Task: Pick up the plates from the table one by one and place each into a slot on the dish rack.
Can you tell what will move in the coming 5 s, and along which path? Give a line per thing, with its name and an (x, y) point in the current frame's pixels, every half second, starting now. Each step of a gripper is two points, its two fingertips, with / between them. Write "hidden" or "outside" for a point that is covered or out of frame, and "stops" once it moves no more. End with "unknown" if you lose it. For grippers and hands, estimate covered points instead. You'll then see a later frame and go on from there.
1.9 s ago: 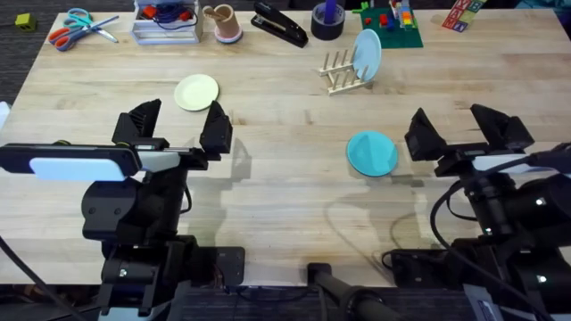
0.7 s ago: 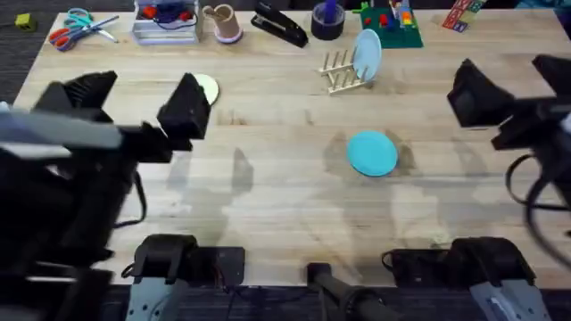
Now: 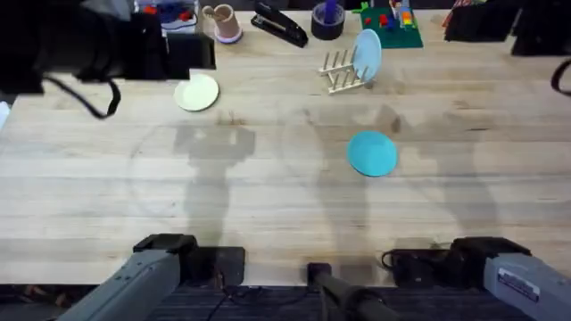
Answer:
robot's left gripper: (138, 56)/(197, 56) (148, 59)/(203, 59) (177, 59)/(177, 59) (154, 59)/(154, 59) (160, 74)/(160, 74) (168, 75)/(168, 75) (181, 83)/(181, 83) (184, 88)/(184, 88) stops
robot's right gripper: (455, 28)/(516, 28) (443, 29)/(499, 30) (443, 30)/(499, 30) (443, 30)/(499, 30) (443, 30)/(499, 30) (443, 30)/(499, 30) (443, 30)/(499, 30) (443, 30)/(499, 30) (443, 30)/(499, 30) (401, 25)/(445, 33) (311, 23)/(348, 34)

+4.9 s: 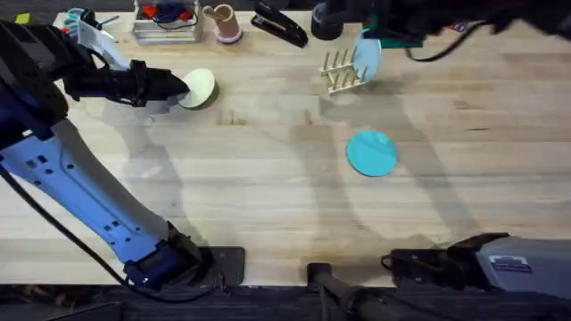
cream plate: (195, 88) (195, 88) (195, 88) (195, 88) (195, 88) (195, 88) (195, 88) (195, 88) (195, 88) (195, 86) (211, 79)
robot's right gripper: (327, 22)/(365, 33) (262, 33)/(297, 47) (234, 46)/(267, 62) (214, 54)/(246, 72) (192, 54)/(226, 71) (189, 68)/(224, 83) (184, 73)/(219, 89) (179, 72)/(213, 88) (182, 80)/(207, 91) (198, 88)/(198, 88) (207, 84)/(207, 84)

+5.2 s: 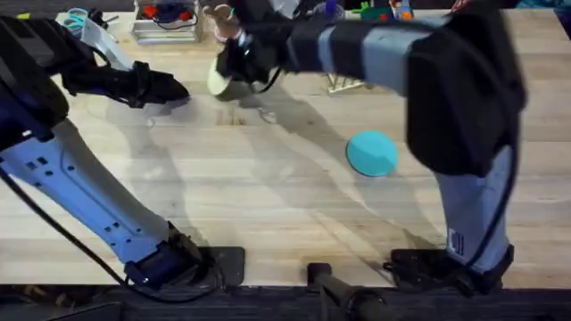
cream plate: (222, 74) (233, 33) (267, 34) (310, 9) (365, 11) (383, 8) (404, 4) (411, 1) (403, 2) (389, 18) (372, 34)
robot's left gripper: (185, 91)/(185, 91) (164, 51)/(164, 51) (189, 41)/(189, 41) (216, 71)/(220, 72) (212, 72)/(258, 81) stops
robot's right gripper: (227, 74)/(227, 74) (241, 32)/(241, 32) (274, 33)/(274, 33) outside outside outside outside outside outside (397, 12)/(397, 12) (376, 38)/(376, 38)

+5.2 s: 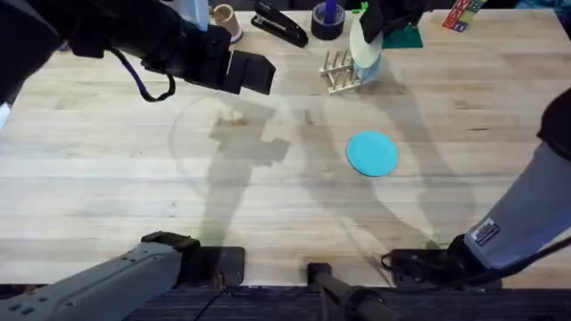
cream plate: (366, 41) (362, 47) (360, 51) (360, 54) (360, 58) stops
robot's left gripper: (211, 72)/(259, 82) (211, 72)/(259, 82) (211, 72)/(259, 82) (211, 72)/(259, 82) (211, 72)/(259, 82) (211, 72)/(259, 83) (211, 73)/(258, 83) (210, 79)/(258, 89) (214, 79)/(261, 90) (246, 85)/(246, 85) (294, 74)/(294, 74)
robot's right gripper: (373, 38)/(373, 38) (368, 44)/(368, 44) (367, 48)/(367, 48) (364, 50)/(369, 48) (361, 53)/(370, 51) (342, 42)/(382, 29) (365, 15)/outside (407, 24)/(468, 3) (445, 100)/(511, 87) (456, 114)/(522, 108) (456, 115)/(522, 108)

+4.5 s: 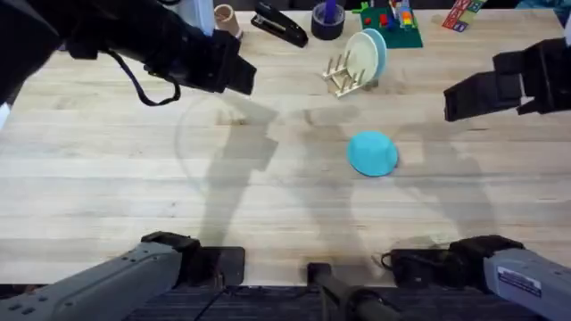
robot's left gripper: (246, 85)/(246, 85) (294, 74)/(294, 74) (350, 106)/(350, 106) (367, 128)/(367, 128) (367, 142)/(367, 142) (363, 148)/(363, 148) (363, 151)/(363, 151) (361, 156)/(361, 156) stops
robot's right gripper: (456, 114)/(522, 108) (456, 115)/(522, 108) (456, 115)/(522, 108) (456, 115)/(522, 108) (456, 115)/(522, 108) (456, 115)/(522, 108) (456, 115)/(522, 108) (456, 115)/(522, 108) (455, 115)/(522, 109) (434, 120)/(489, 121) (434, 119)/(474, 132)

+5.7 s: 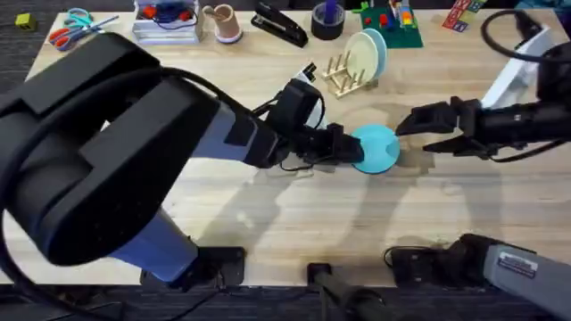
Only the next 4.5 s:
turquoise plate: (374, 149) (374, 149) (374, 149) (373, 149) (373, 148) (372, 147) (383, 128) (396, 104) (426, 66) (441, 27)
robot's left gripper: (360, 156)/(360, 156) (360, 156)/(360, 156) (360, 156)/(360, 156) (360, 156)/(360, 156) (360, 156)/(360, 156) (361, 157)/(361, 157) (360, 156)/(360, 156) (345, 142)/(345, 142) (303, 117)/(303, 117) (264, 71)/(264, 71)
robot's right gripper: (400, 132)/(425, 147) (386, 133)/(404, 149) (373, 137)/(393, 147) (365, 136)/(383, 145) (363, 140)/(373, 146) (371, 144)/(371, 144) (371, 144)/(371, 144) (391, 107)/(391, 107) (426, 64)/(426, 64) (443, 17)/(443, 17)

